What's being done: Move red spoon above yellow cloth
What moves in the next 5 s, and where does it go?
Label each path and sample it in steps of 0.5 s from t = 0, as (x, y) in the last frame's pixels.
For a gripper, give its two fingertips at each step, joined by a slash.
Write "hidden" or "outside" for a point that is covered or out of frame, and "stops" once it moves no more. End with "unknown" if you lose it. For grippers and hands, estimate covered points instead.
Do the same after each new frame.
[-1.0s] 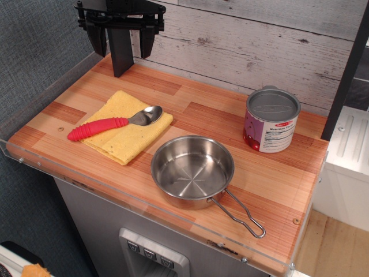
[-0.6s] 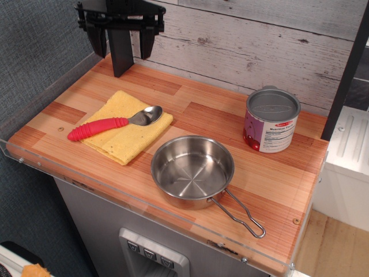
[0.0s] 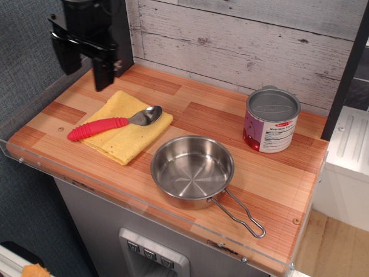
red-handled spoon: (117, 123) (117, 123) (117, 123) (117, 123) (117, 123) (115, 122) (113, 121) (106, 88) (145, 66) (176, 79) (197, 97)
black robot gripper: (72, 72)/(104, 88) (77, 85)/(93, 102) (84, 99)/(100, 122) (91, 110)/(104, 130) (99, 121)/(108, 138) (99, 122)/(106, 136) (99, 124)/(103, 133) (90, 92)/(94, 101) (126, 68)/(126, 77) (160, 77)/(157, 86) (184, 93)/(180, 102)

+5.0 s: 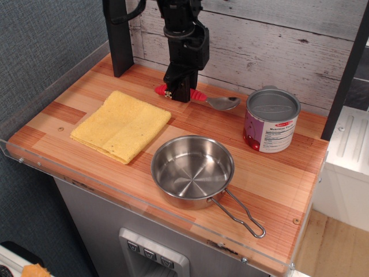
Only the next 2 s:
black robot gripper: (184, 93)/(180, 102) (183, 95)/(179, 105) (184, 86)/(175, 106) (164, 54)/(168, 75) (142, 57)/(171, 75)

